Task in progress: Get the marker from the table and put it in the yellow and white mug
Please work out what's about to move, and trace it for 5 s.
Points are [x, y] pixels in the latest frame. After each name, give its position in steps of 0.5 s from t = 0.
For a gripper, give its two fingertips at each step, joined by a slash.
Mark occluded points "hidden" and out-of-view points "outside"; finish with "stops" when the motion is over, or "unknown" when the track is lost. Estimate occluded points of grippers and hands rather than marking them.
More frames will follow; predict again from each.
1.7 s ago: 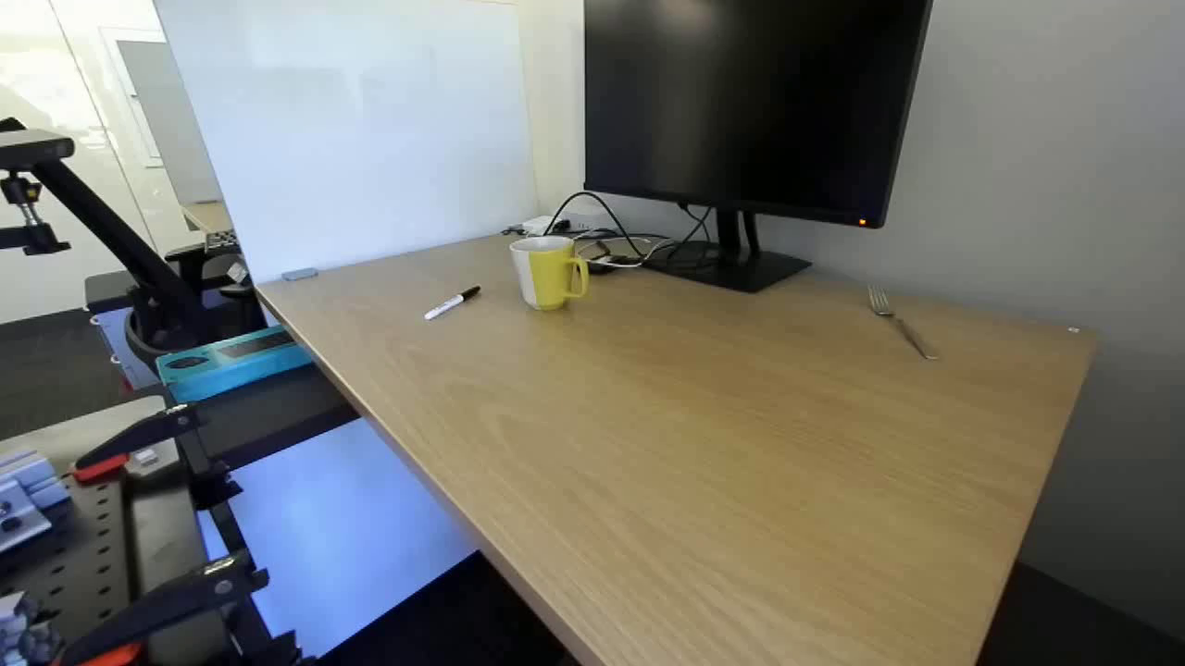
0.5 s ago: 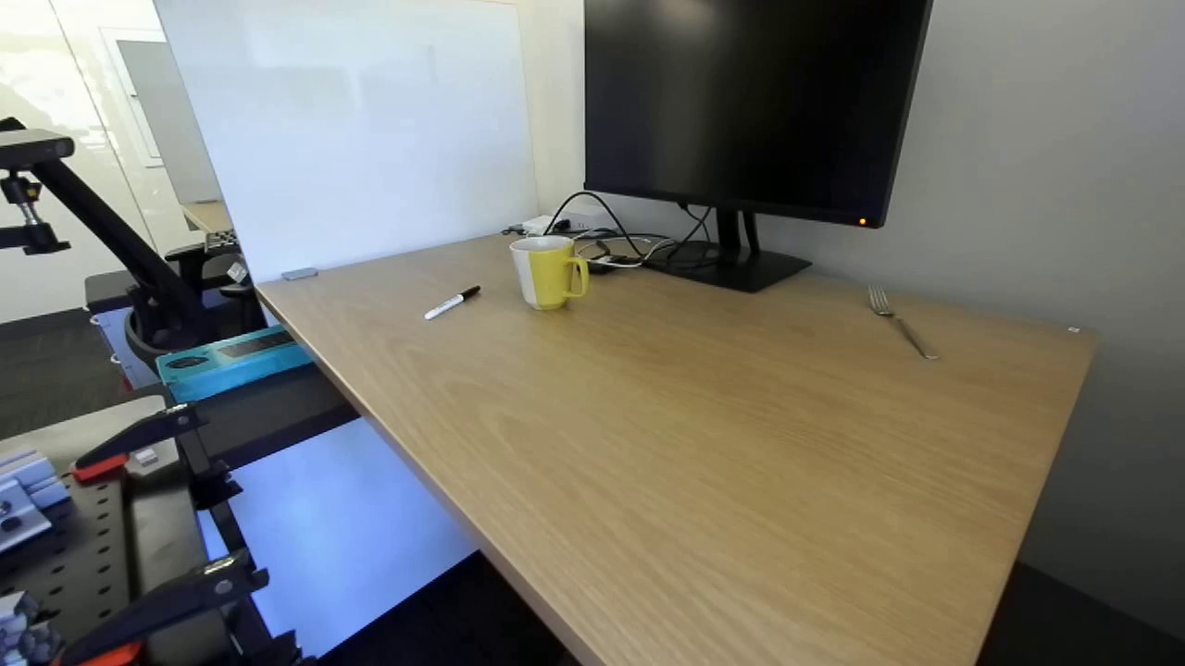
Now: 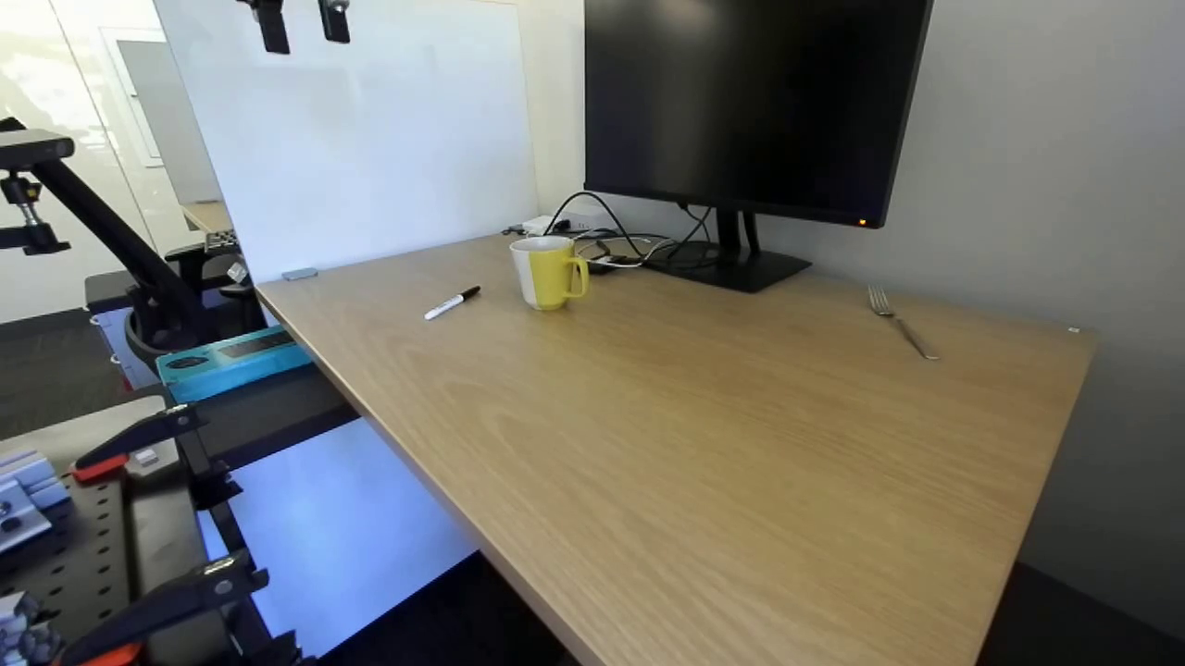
white marker with black cap: [452, 302] [452, 302] [452, 302] [452, 302] [452, 302] [452, 302] [452, 302] [452, 302] [449, 302] [453, 300] [484, 272]
gripper: [340, 41]/[283, 52] [411, 145]/[358, 147] [471, 208]/[421, 207] [482, 227]/[436, 224] [467, 257]/[423, 253] [466, 274]/[422, 269] [487, 293]/[445, 287] [472, 307]/[430, 301] [463, 304]/[436, 302] [457, 303]/[450, 302] [500, 283]/[494, 282]

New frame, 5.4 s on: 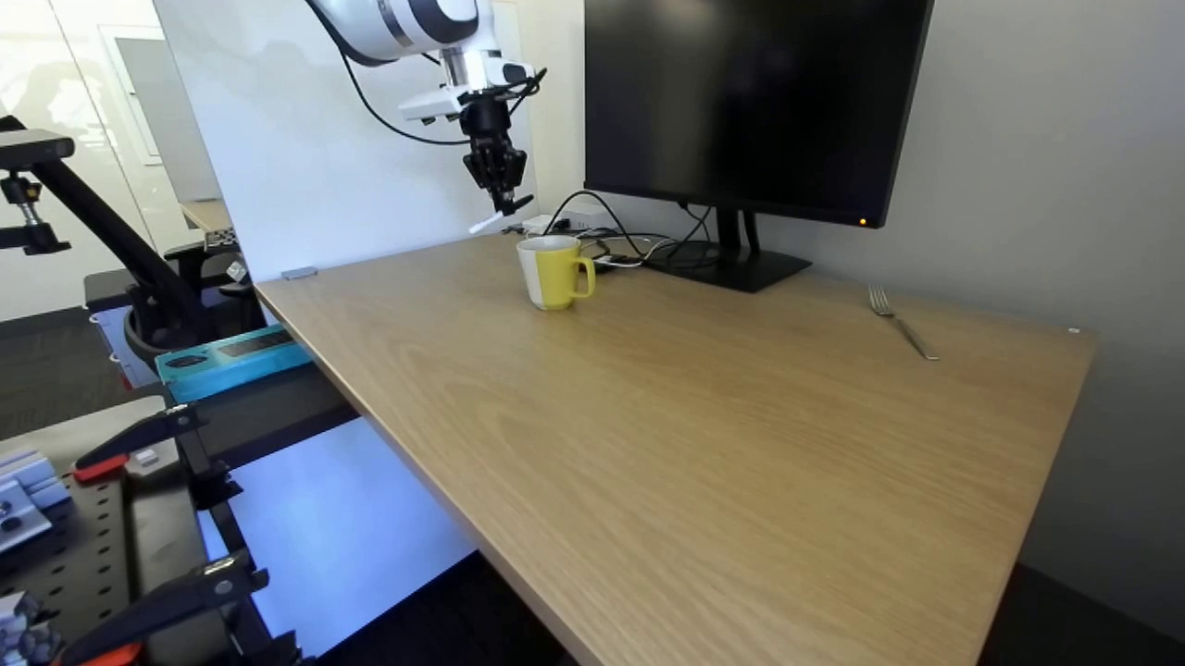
white marker with black cap: [502, 213] [525, 160] [543, 118] [534, 142] [536, 166] [553, 189] [556, 205] [559, 221] [557, 233] [557, 263] [557, 263]
gripper: [510, 217]/[505, 216] [513, 132]/[509, 132] [552, 115]/[551, 118] [534, 141]/[535, 144] [536, 164]/[537, 166] [561, 189]/[561, 191] [565, 207]/[564, 208] [562, 222]/[561, 223] [561, 226]/[559, 227] [561, 226]/[555, 229] [552, 190]/[534, 191]

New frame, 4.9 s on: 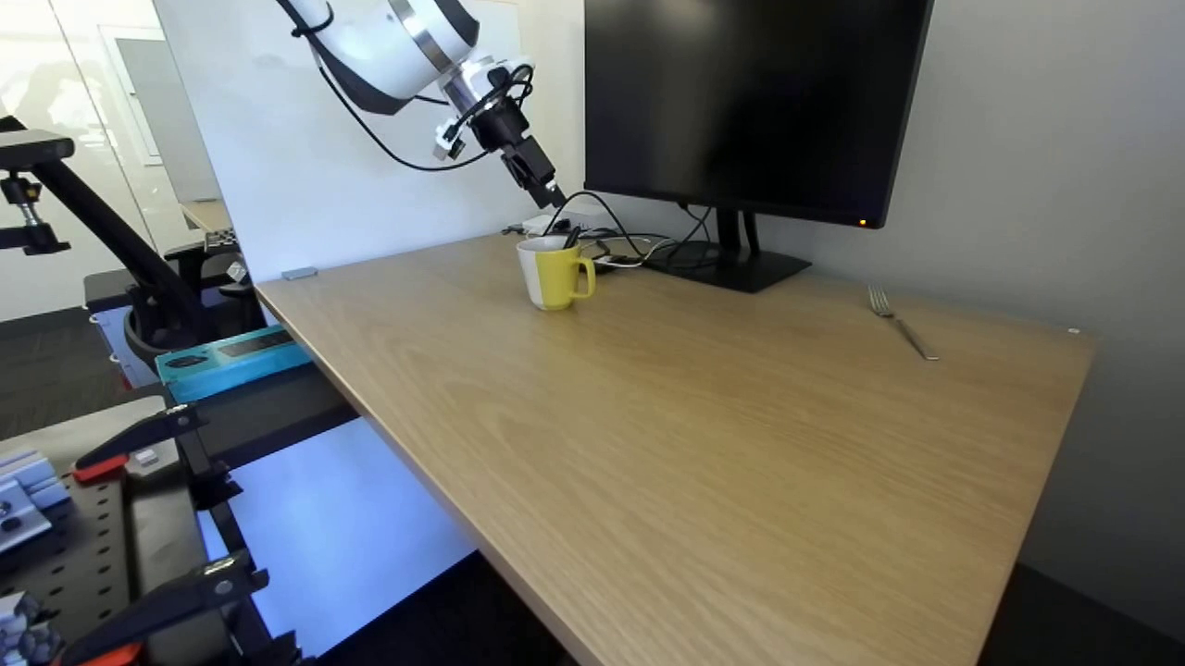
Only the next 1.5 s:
gripper: [560, 205]/[545, 207] [498, 144]/[475, 143] [407, 40]/[372, 46] [326, 1]/[287, 14]

